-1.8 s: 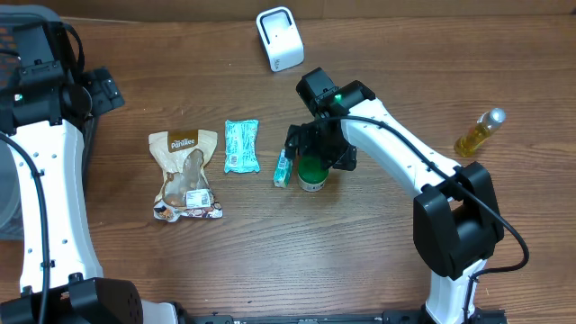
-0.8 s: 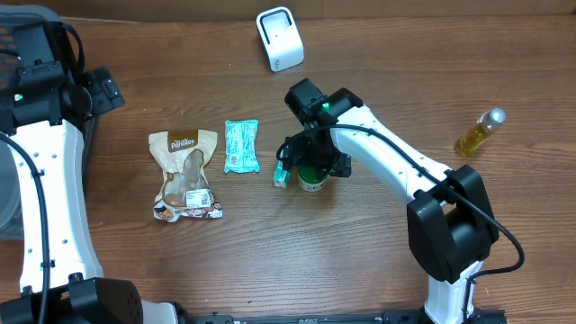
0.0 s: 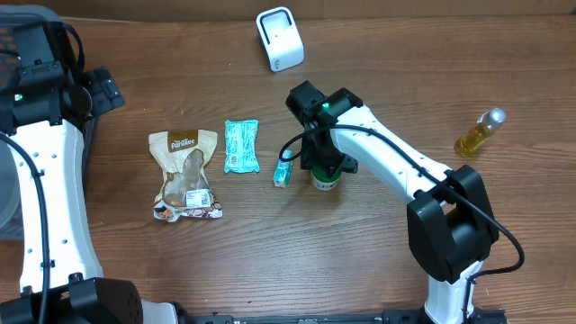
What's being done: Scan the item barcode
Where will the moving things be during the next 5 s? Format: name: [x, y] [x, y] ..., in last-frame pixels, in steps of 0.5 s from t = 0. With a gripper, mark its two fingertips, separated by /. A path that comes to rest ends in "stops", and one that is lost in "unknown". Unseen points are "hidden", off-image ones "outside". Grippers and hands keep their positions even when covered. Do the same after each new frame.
white jar with green lid: [326, 173] [338, 170] [338, 170] [338, 170] [338, 170] [337, 168] [336, 169] [333, 167] stops
robot's right gripper: [316, 165]/[345, 167] [331, 154]/[364, 160] [325, 151]/[367, 158] [327, 165]/[361, 169] [326, 156]/[365, 170] [328, 157]/[353, 169] [324, 161]/[350, 165] [316, 158]/[345, 156] [319, 141]/[361, 148] [324, 141]/[360, 155] [319, 158]/[347, 172]

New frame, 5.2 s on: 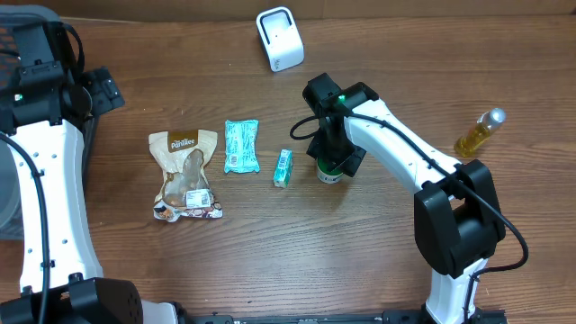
white jar with green lid: [331, 164] [331, 164] [332, 164] [334, 165] [336, 166] [333, 164] [327, 160] [324, 158] [324, 158] [323, 158] [321, 154]
robot's right gripper: [321, 159]/[345, 170] [311, 159]/[352, 167] [312, 161]/[351, 172] [320, 163]/[351, 175] [325, 170]/[348, 180] [320, 158]/[340, 177] [309, 151]/[326, 173] [309, 153]/[326, 175] [309, 153]/[326, 175] [307, 151]/[324, 174] [306, 148]/[323, 170]

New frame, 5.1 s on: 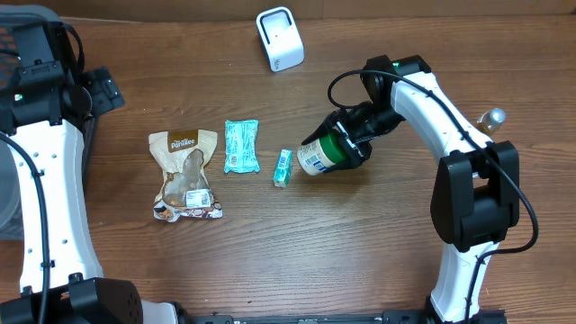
white jar with green lid: [321, 153] [346, 132] [359, 60] [328, 24] [288, 8] [273, 14] [273, 12] [294, 11] [322, 45] [352, 103] [382, 161]
robot's right gripper: [307, 147]/[324, 168] [333, 136]/[355, 146] [342, 43]/[370, 44] outside [277, 13]/[299, 7] [260, 25]/[282, 18] [266, 19]/[288, 13] [275, 24]/[300, 18] [327, 110]/[354, 104] [370, 162]/[396, 163] [374, 183]/[414, 186]

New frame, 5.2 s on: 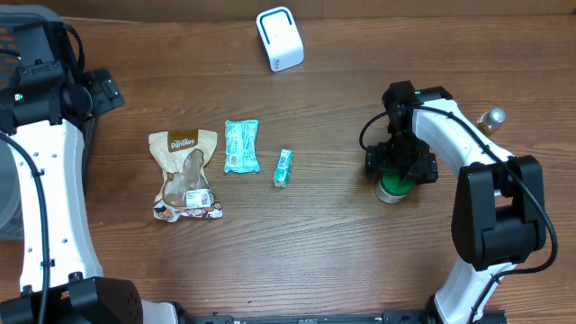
white jar with green lid: [394, 184] [394, 184] [395, 184] [404, 185] [424, 189] stops
robot's right gripper: [373, 179]/[414, 182] [362, 131]/[399, 136] [329, 168]/[334, 167] [387, 178]/[395, 178] [385, 173]/[396, 175] [330, 161]/[370, 167] [313, 148]/[344, 155] [276, 152]/[303, 155] [278, 150]/[307, 154] [310, 151]/[326, 155] [306, 160]/[309, 160]

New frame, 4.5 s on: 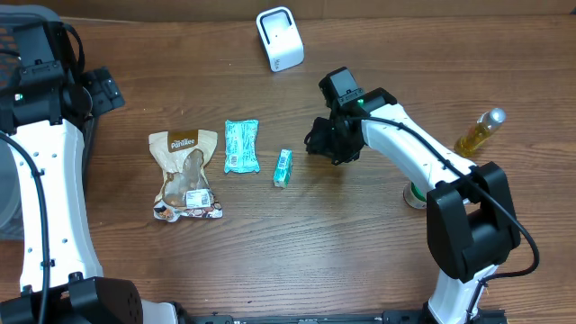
small teal tissue pack: [283, 168] [283, 168] [283, 168] [283, 168] [283, 168] [283, 168] [283, 168] [283, 168] [269, 167] stops
robot's right gripper: [310, 151]/[326, 155] [306, 160]/[309, 160] [313, 157]/[313, 157] [322, 160]/[322, 160] [317, 165]/[318, 165] [313, 163]/[320, 164] [303, 167]/[303, 167] [300, 169]/[300, 169] [278, 169]/[278, 169] [268, 169]/[268, 169] [257, 165]/[260, 165]

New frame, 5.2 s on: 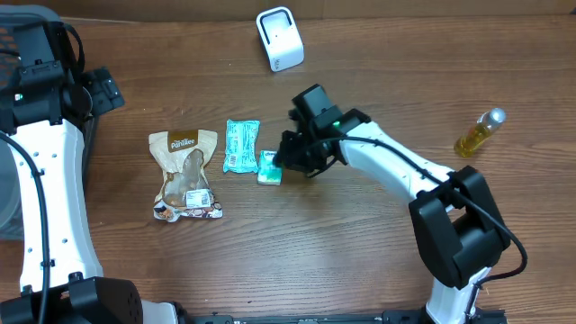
small teal tissue pack: [269, 167] [269, 167] [268, 167] [270, 165] [278, 157] [307, 153] [319, 157] [320, 161] [320, 162] [320, 162] [320, 166]
robot's right gripper: [276, 164]/[283, 165] [276, 163]/[288, 166] [274, 169]/[285, 171] [278, 170]/[278, 170] [279, 149]/[280, 149] [314, 146]/[314, 146] [329, 160]/[329, 160] stops

